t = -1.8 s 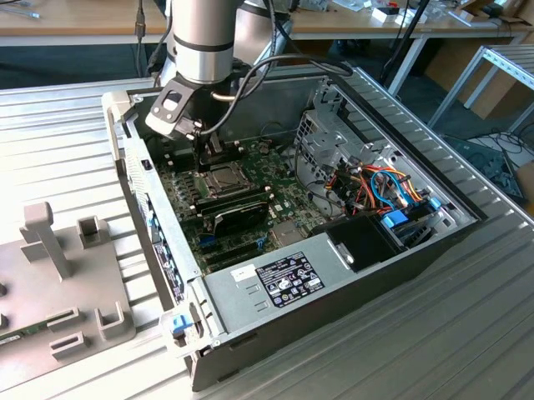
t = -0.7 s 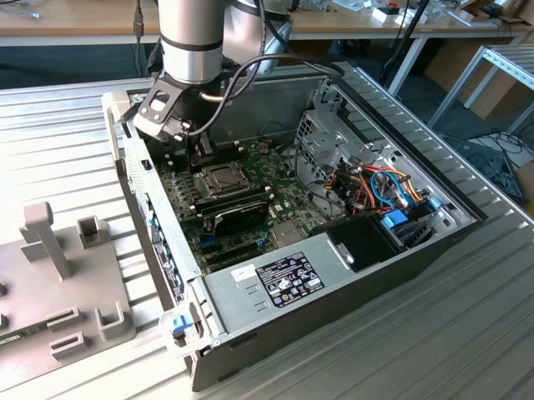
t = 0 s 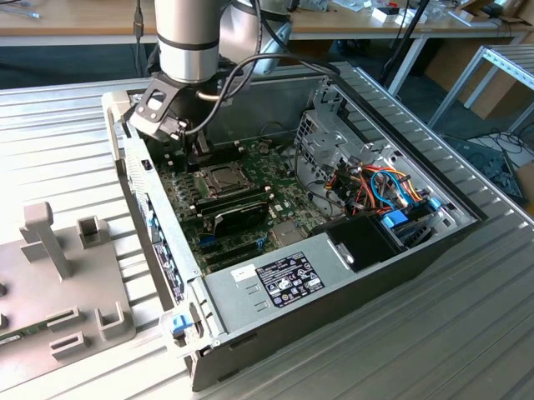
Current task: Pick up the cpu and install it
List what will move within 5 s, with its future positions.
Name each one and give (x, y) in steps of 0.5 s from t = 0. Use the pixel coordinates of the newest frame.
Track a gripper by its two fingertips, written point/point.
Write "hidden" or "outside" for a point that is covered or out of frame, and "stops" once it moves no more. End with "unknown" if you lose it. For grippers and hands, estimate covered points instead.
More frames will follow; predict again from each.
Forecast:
gripper: (194, 168)/(194, 168) (192, 166)/(192, 166) (189, 163)/(189, 163) (188, 163)/(188, 163) (186, 160)/(186, 160) stops

